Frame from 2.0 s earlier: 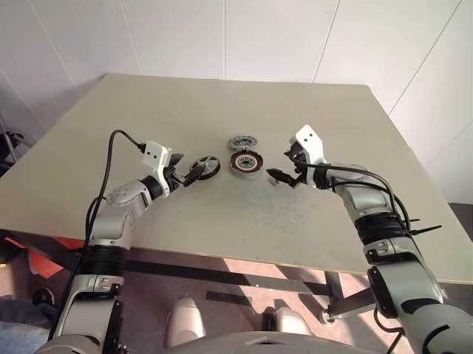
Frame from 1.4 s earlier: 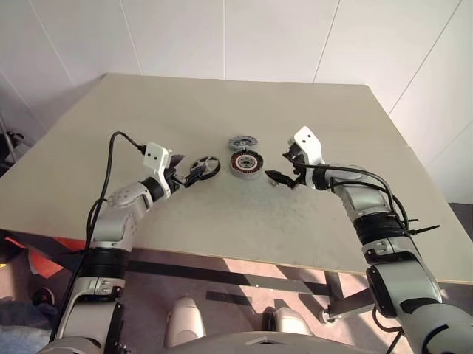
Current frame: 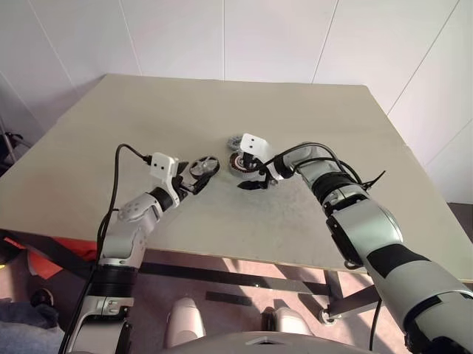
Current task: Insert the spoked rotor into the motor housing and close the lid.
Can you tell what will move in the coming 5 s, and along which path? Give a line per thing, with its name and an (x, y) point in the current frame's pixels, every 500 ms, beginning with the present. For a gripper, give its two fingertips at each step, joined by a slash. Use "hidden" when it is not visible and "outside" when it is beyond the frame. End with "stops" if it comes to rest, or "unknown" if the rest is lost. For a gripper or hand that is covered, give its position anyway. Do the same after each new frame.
motor housing with copper coils: (246, 164) (246, 164) (242, 163) (244, 163) (249, 168) (247, 180) (238, 189) stops
grey round lid: (242, 142) (242, 142) (239, 142) (235, 145) (235, 149) (232, 159) (228, 162) stops
left gripper: (188, 162)/(209, 176) (194, 164)/(217, 176) (194, 165)/(217, 176) (194, 167)/(217, 176) (198, 168)/(221, 177) (199, 169)/(222, 178) (198, 169)/(220, 179) (193, 168)/(216, 180) (190, 167)/(213, 178) stops
right gripper: (237, 186)/(240, 159) (242, 187)/(239, 162) (238, 184)/(233, 164) (241, 177)/(237, 162) (247, 181)/(246, 166) (244, 194)/(247, 178) (235, 197)/(239, 180) (242, 179)/(251, 156) (271, 173)/(287, 158) (265, 186)/(278, 173) (273, 181)/(276, 176)

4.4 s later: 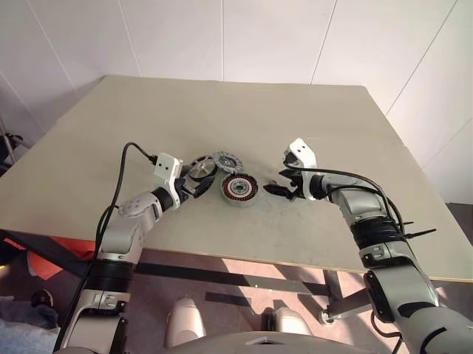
small metal gear: (271, 181) (274, 179) (265, 172) (246, 177) (237, 187) (237, 187) (239, 188) (239, 188) (239, 188) hidden hidden
right gripper: (263, 187)/(279, 173) (271, 182)/(276, 176) (262, 174)/(264, 170) (243, 180)/(246, 174) (235, 190)/(237, 184) (234, 187)/(236, 182) (234, 184)/(236, 180) (232, 181)/(234, 178) (231, 177)/(233, 174) (231, 182)/(234, 179) (232, 187)/(234, 183)

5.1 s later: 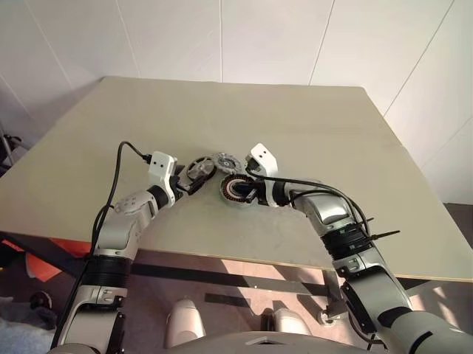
spoked rotor: (202, 169) (202, 169) (202, 169) (201, 170) (201, 170) (201, 170) (202, 170) (204, 169) (212, 173) stops
left gripper: (185, 165)/(205, 178) (185, 166)/(205, 178) (185, 166)/(205, 179) (184, 167)/(204, 180) (182, 168)/(202, 177) (179, 168)/(200, 174) (179, 167)/(199, 169) (192, 161)/(200, 158) (201, 173)/(209, 157) (205, 170)/(210, 166) (205, 172)/(207, 169)
right gripper: (232, 188)/(234, 184) (234, 187)/(236, 183) (234, 186)/(236, 182) (232, 187)/(234, 184) (235, 180)/(237, 176) (237, 170)/(239, 167) (239, 162)/(241, 159) stops

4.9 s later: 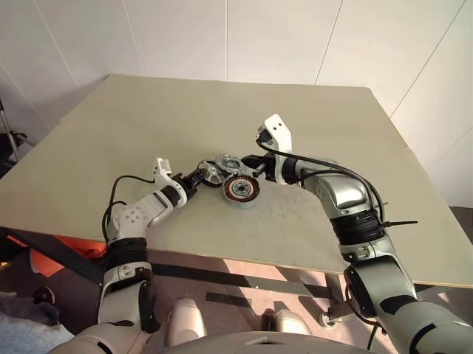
spoked rotor: (211, 173) (214, 174) (216, 175) (216, 179) (217, 182) stops
left gripper: (203, 173)/(206, 170) (210, 169)/(213, 166) (217, 165)/(219, 161) (214, 169)/(218, 164) (209, 174)/(212, 169) (203, 177)/(207, 173) (203, 182)/(207, 178) (209, 188)/(213, 184) (212, 188)/(215, 184) stops
right gripper: (241, 161)/(243, 157) (245, 161)/(247, 157) (248, 161)/(251, 158) (248, 161)/(250, 158) (244, 163)/(246, 160) (235, 168)/(240, 162) (231, 175)/(238, 165) stops

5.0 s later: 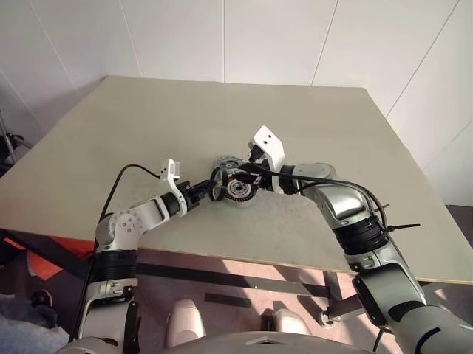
spoked rotor: (218, 184) (206, 161) (210, 151) (217, 145) (214, 144) (216, 145) (225, 149) (223, 145) (223, 141) stops
left gripper: (214, 185)/(216, 182) (200, 162)/(202, 159) (206, 153)/(206, 151) (214, 149)/(212, 146) (211, 147)/(208, 144) (214, 150)/(211, 145) (223, 153)/(221, 149) (220, 148)/(218, 145) (220, 145)/(218, 141) stops
right gripper: (231, 176)/(237, 167) (235, 173)/(242, 164) (227, 161)/(233, 154) (221, 148)/(227, 142) (217, 145)/(224, 140) (219, 139)/(225, 136) (225, 135)/(231, 132) (235, 129)/(239, 128) (233, 126)/(237, 124) (231, 126)/(235, 124) (229, 128)/(232, 126)

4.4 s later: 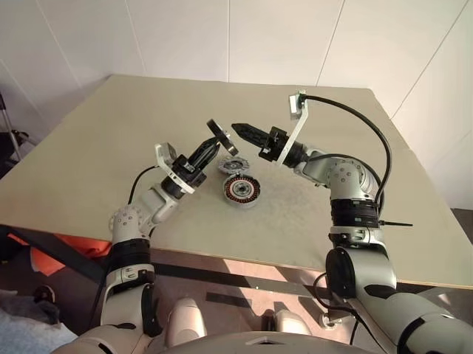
spoked rotor: (222, 137) (223, 138) (224, 138) (225, 139) (226, 139) (227, 139) (234, 145) (238, 166) (242, 183) (242, 186) (242, 189)
left gripper: (220, 142)/(217, 137) (220, 142)/(218, 138) (221, 143)/(218, 138) (222, 143)/(219, 139) (223, 143)/(220, 139) (222, 143)/(220, 138) (220, 155)/(218, 146) (208, 162)/(208, 154) (201, 167)/(202, 159) stops
right gripper: (231, 125)/(235, 124) (229, 127)/(233, 125) (227, 129)/(231, 127) (226, 132)/(229, 131) (228, 133)/(231, 131) (230, 133)/(233, 132) (235, 142)/(237, 139) (239, 163)/(241, 160) (241, 180)/(244, 176) (241, 183)/(245, 178) (238, 186)/(248, 175)

